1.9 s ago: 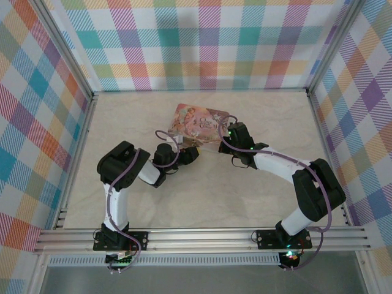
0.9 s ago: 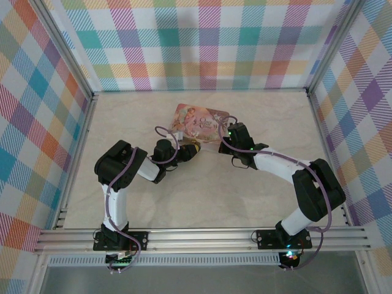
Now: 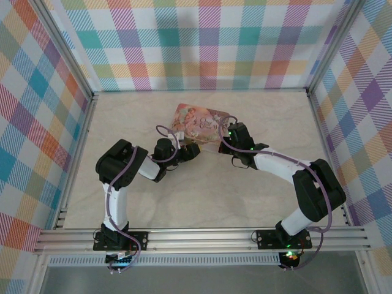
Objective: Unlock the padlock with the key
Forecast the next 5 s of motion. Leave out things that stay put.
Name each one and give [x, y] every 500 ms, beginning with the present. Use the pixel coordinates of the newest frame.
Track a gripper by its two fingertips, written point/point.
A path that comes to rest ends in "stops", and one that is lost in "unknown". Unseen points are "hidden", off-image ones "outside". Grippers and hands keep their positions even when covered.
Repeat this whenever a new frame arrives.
robot's left gripper: [196, 149]/[200, 147] [197, 146]/[201, 145] [197, 146]/[202, 144] [200, 146]/[202, 145] [198, 146]/[199, 146] [195, 153]/[197, 152] [191, 153]/[194, 152] [191, 147]/[194, 146] [193, 147]/[194, 147] stops
robot's right gripper: [223, 143]/[224, 143] [223, 143]/[224, 143] [223, 143]/[224, 143] [223, 143]/[224, 143] [223, 143]/[224, 143] [226, 140]/[226, 140] [227, 139]/[227, 139] [227, 139]/[227, 139] [228, 140]/[228, 140] [230, 130]/[230, 130] [224, 126]/[224, 126]

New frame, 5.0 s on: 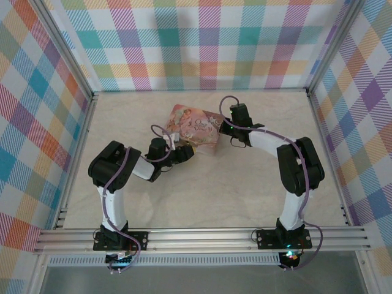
pink illustrated tin box: [194, 129] [193, 127] [192, 127] [191, 126] [189, 126] [192, 126] [196, 127] [198, 126] [199, 125] stops
small blue padlock: hidden hidden [189, 146] [189, 147] [190, 147] [192, 147] [194, 148] [196, 147] [197, 145] stops
small silver keys on a ring: hidden hidden hidden hidden hidden hidden [218, 143] [215, 147] [210, 153] [205, 159] [202, 159]
robot's left gripper: [192, 151]/[195, 150] [191, 147]/[195, 146] [188, 150]/[191, 149] [187, 147]/[188, 147] [187, 148]/[188, 148] [188, 149]/[188, 148] [192, 149]/[193, 148] [197, 148]/[197, 147] [198, 147]/[198, 147] [198, 144]/[198, 144] [198, 142]/[198, 142]
robot's right gripper: [224, 126]/[224, 126] [222, 127]/[222, 127] [221, 127]/[222, 127] [220, 127]/[220, 127] [218, 124]/[218, 124] [223, 129]/[224, 129] [222, 135]/[222, 135] [217, 146]/[217, 146] [210, 158]/[210, 158] [207, 158]/[207, 158] [204, 156]/[204, 156]

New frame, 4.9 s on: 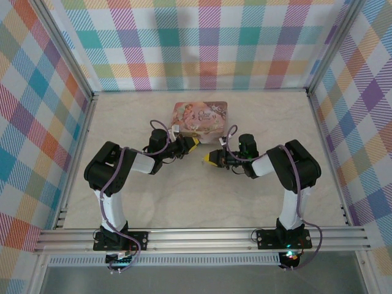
small silver keys on a ring: [203, 160] [200, 155] [208, 162] [208, 161] [208, 160] [206, 159] [203, 161] [202, 163] [201, 160] [200, 154] [198, 152]
robot's left gripper: [198, 143]/[198, 143] [196, 140]/[196, 140] [197, 146]/[197, 146] [191, 159]/[195, 156] [184, 149]/[189, 147] [194, 151]/[197, 152] [200, 155]/[202, 156] [201, 155]/[201, 155] [200, 146]/[200, 146] [198, 145]/[198, 145] [197, 142]/[197, 142]
robot's right gripper: [205, 158]/[205, 158] [202, 152]/[202, 152] [210, 159]/[210, 159] [215, 161]/[215, 161] [211, 156]/[211, 156] [208, 154]/[208, 154] [204, 161]/[204, 161] [204, 161]/[204, 161] [205, 155]/[209, 155] [200, 147]/[203, 147] [198, 148]/[200, 148]

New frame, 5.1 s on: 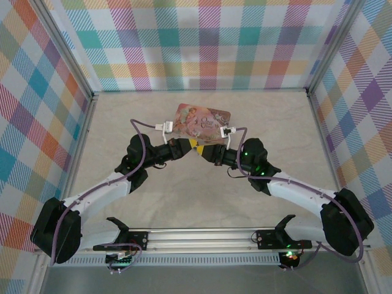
pink illustrated tin box: [200, 127] [200, 127] [200, 127] [200, 127] [202, 125] [206, 125] [209, 126] [213, 128] stops
small blue padlock: [196, 146] [196, 146] [196, 146] [195, 146] [197, 143] [202, 142] [208, 143] [213, 145] [216, 146] [213, 146] [216, 146]
robot's left gripper: [196, 142]/[196, 142] [194, 142]/[195, 141] [183, 153]/[196, 150] [189, 154]/[203, 154] [193, 145]/[207, 147] [202, 144]/[212, 147] [207, 145]/[214, 147] [211, 148]/[216, 149] [214, 148]/[223, 151] [210, 147]/[222, 149] [215, 148]/[222, 150]
robot's right gripper: [198, 148]/[199, 148] [198, 147]/[198, 147] [217, 119]/[217, 119] [216, 96]/[217, 96] [212, 92]/[213, 92] [211, 103]/[212, 103] stops

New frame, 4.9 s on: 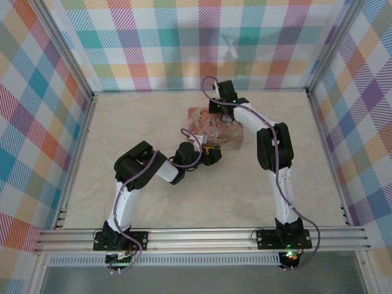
pink illustrated tin box: [216, 129] [217, 129] [217, 129] [217, 129] [217, 129] [217, 129] [213, 126] [207, 124] [203, 129] stops
small blue padlock: [216, 146] [220, 147] [219, 147] [219, 146] hidden hidden hidden hidden hidden [204, 151] [204, 151]
robot's left gripper: [214, 148]/[221, 150] [218, 149]/[226, 151] [221, 149]/[228, 150] [221, 148]/[225, 148] [223, 147]/[226, 148] [221, 148]/[226, 148] [220, 145]/[221, 146] [214, 142]/[215, 142] [207, 148]/[208, 148] [204, 151]/[205, 150] [204, 152]/[205, 151]
robot's right gripper: [212, 105]/[212, 105] [212, 105]/[212, 105] [212, 106]/[212, 106] [211, 106]/[212, 106] [211, 105]/[212, 105] [211, 105]/[212, 105] [210, 105]/[211, 105] [214, 114]/[214, 114] [225, 128]/[225, 128] [222, 156]/[222, 156] [212, 162]/[212, 162]

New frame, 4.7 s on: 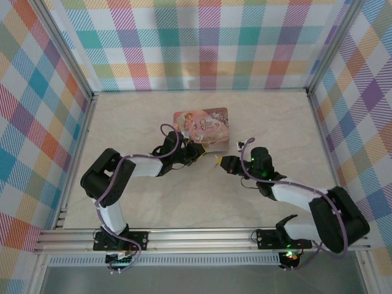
pink illustrated tin box: [202, 131] [202, 131] [201, 130] [201, 130] [201, 130] [204, 130] [207, 130] [209, 130] stops
small silver keys on a ring: [216, 161] [209, 164] [205, 162] [205, 158] [205, 157] [208, 156] [210, 156] stops
robot's right gripper: [218, 160]/[219, 160] [209, 162]/[209, 162] [207, 161]/[207, 161] [207, 158]/[207, 159] [207, 158]/[208, 158] [208, 157]/[208, 157] [212, 156]/[212, 156] stops

